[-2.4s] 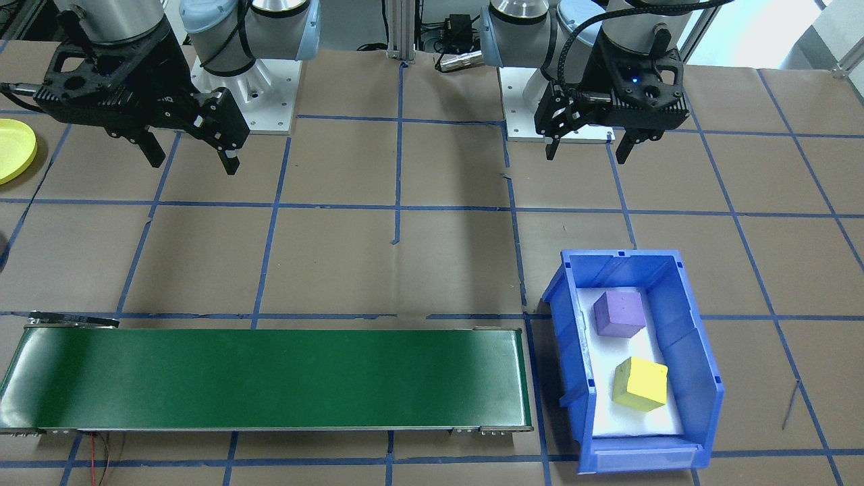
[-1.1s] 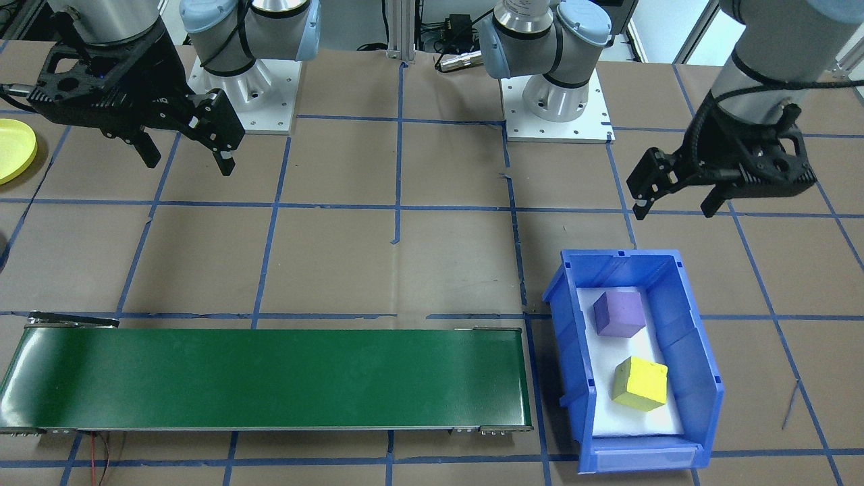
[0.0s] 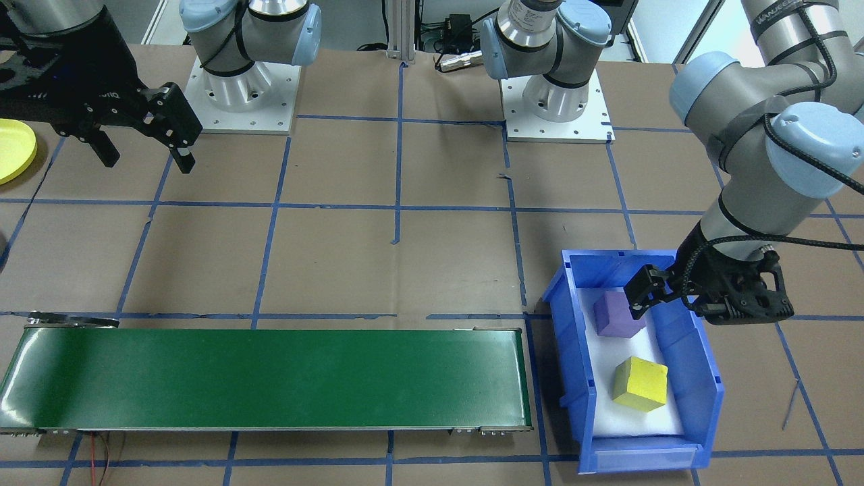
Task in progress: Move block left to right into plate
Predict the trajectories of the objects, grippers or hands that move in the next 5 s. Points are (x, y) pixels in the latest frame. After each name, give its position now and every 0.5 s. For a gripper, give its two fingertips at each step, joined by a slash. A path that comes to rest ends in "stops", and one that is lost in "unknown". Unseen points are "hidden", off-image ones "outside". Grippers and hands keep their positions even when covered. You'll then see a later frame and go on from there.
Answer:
purple block: (620, 313) (620, 313) (620, 313) (620, 313) (620, 313) (625, 316) (635, 320) (645, 325) (596, 339) (544, 353) (502, 362)
robot's left gripper: (695, 311)/(637, 314) (700, 312)/(640, 315) (711, 321)/(649, 321) (719, 329)/(657, 329) (693, 337)/(636, 337) (656, 324)/(605, 323) (626, 316)/(604, 315) (647, 319)/(630, 319) (697, 301)/(672, 300) (569, 344)/(546, 340) (527, 355)/(468, 340)
robot's right gripper: (187, 168)/(116, 162) (189, 168)/(119, 162) (184, 172)/(114, 165) (195, 168)/(125, 162) (253, 164)/(181, 161) stops

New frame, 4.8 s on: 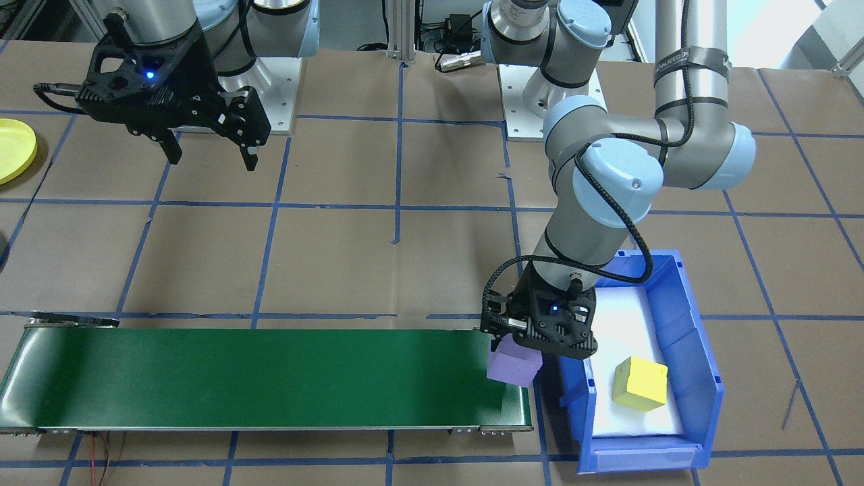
purple block: (514, 360) (485, 363) (456, 366) (428, 369) (406, 369) (384, 370) (363, 370) (341, 370) (320, 370) (299, 370) (277, 370)
yellow block: (640, 383) (640, 383) (640, 383) (640, 384) (638, 384) (641, 384) (658, 380) (675, 376) (682, 372) (619, 368) (556, 364)
robot's left gripper: (539, 356)/(492, 345) (520, 357)/(462, 342) (582, 362)/(516, 349) (688, 381)/(622, 370) (673, 395)/(614, 383) (671, 397)/(613, 385) (673, 395)/(621, 385) (649, 391)/(634, 388) (691, 373)/(672, 370) (569, 354)/(551, 349) (540, 358)/(485, 341)
robot's right gripper: (251, 166)/(180, 159) (251, 165)/(180, 159) (250, 166)/(179, 160) (248, 167)/(177, 160) (246, 167)/(175, 160) (209, 174)/(138, 167) (100, 189)/(40, 168) (58, 193)/(7, 166) (2, 210)/outside outside (14, 302)/outside

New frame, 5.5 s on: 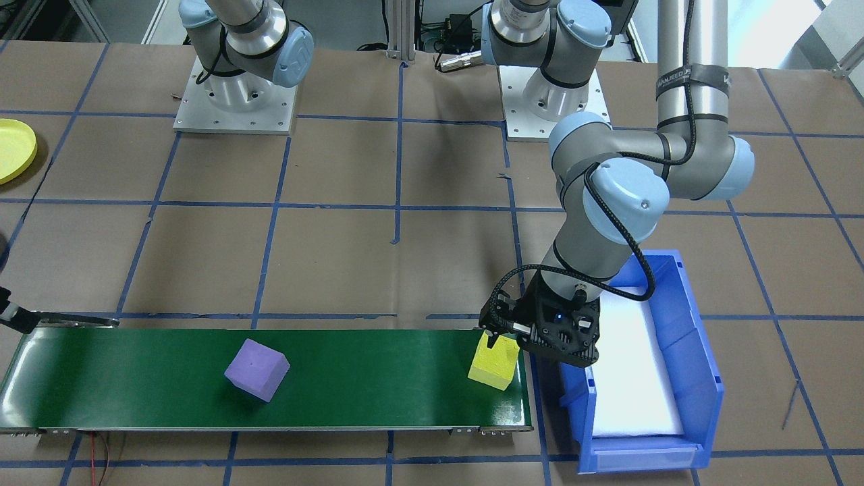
purple block: (257, 370) (235, 370) (213, 370) (191, 370) (168, 370) (147, 370) (131, 370) (118, 371) (106, 371) (53, 353) (0, 333)
yellow block: (494, 360) (473, 360) (453, 360) (431, 360) (410, 360) (389, 360) (369, 361) (348, 361) (327, 362) (307, 361) (287, 360)
robot's left gripper: (552, 360)/(494, 343) (622, 274)/(557, 263) (672, 174)/(604, 170) (673, 165)/(606, 161) (642, 169)/(578, 162) stops
robot's right gripper: (37, 325)/(2, 327) (77, 303)/(47, 303) (65, 296)/(36, 294) (70, 277)/(41, 276) (87, 314)/(60, 304) (79, 365)/(59, 348) (113, 375)/(88, 356) (122, 382)/(97, 364) (121, 380)/(114, 375) (75, 378)/(66, 373) outside

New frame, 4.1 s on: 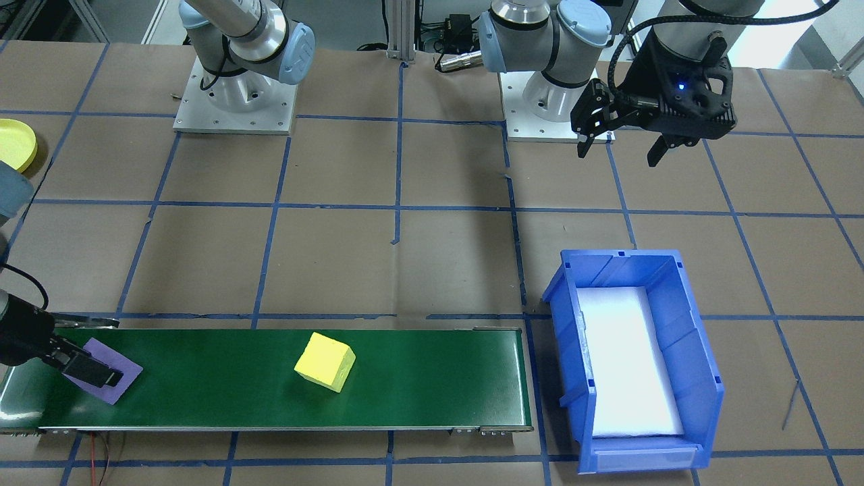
purple block: (104, 371) (42, 349) (0, 333) hidden hidden hidden hidden hidden hidden hidden hidden
yellow block: (324, 362) (304, 361) (284, 360) (262, 360) (241, 360) (219, 360) (198, 360) (176, 360) (156, 360) (136, 360) (113, 356)
robot's left gripper: (648, 162)/(583, 154) (648, 164)/(583, 156) (646, 164)/(582, 156) (652, 165)/(587, 157) (669, 162)/(605, 158) (656, 155)/(592, 151) (633, 151)/(569, 146) stops
robot's right gripper: (120, 379)/(113, 374) (60, 376)/(51, 370) outside outside outside outside outside outside (80, 341)/(40, 324) (104, 354)/(70, 334) (112, 371)/(82, 351)

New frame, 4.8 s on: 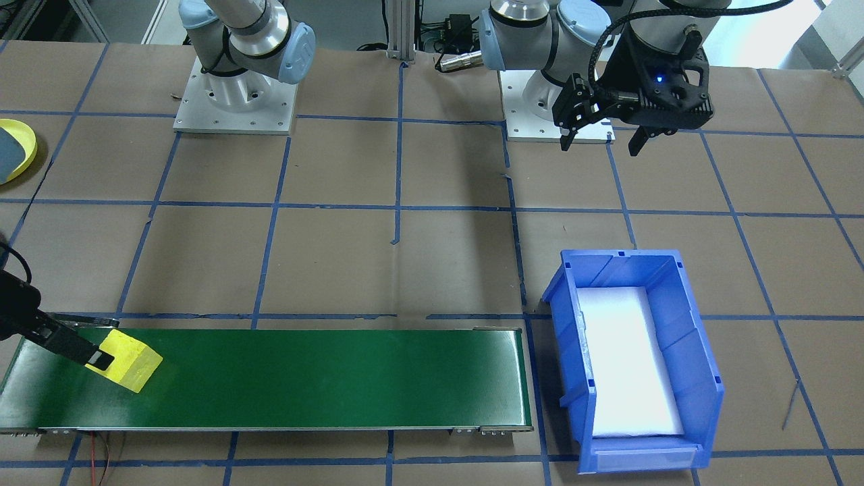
yellow block: (124, 360) (98, 350) (71, 340) (44, 329) hidden hidden hidden (1, 149) stops
robot's right gripper: (109, 364)/(78, 344) (116, 379)/(86, 359) (115, 375)/(95, 362) (76, 344)/(57, 332) (5, 265)/outside outside outside outside outside outside outside

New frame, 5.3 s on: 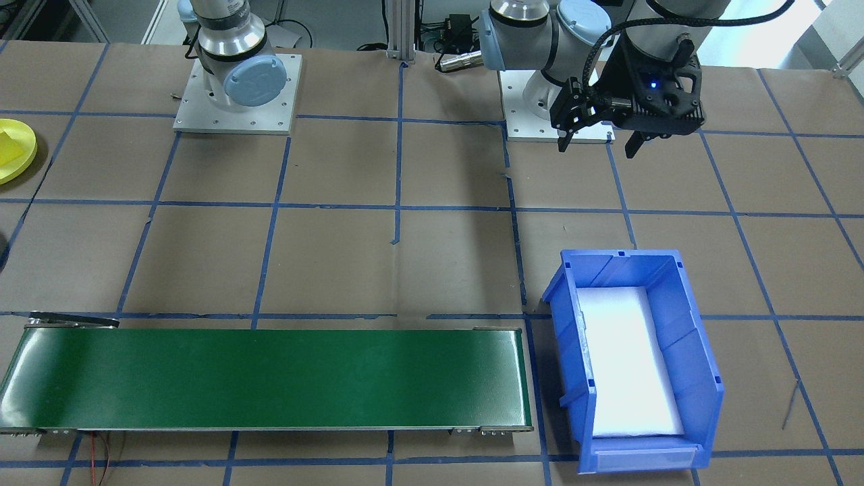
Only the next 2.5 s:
robot's right gripper: outside outside (212, 174)/(143, 174) (290, 174)/(226, 168) (290, 184)/(227, 177) (265, 189)/(199, 177)

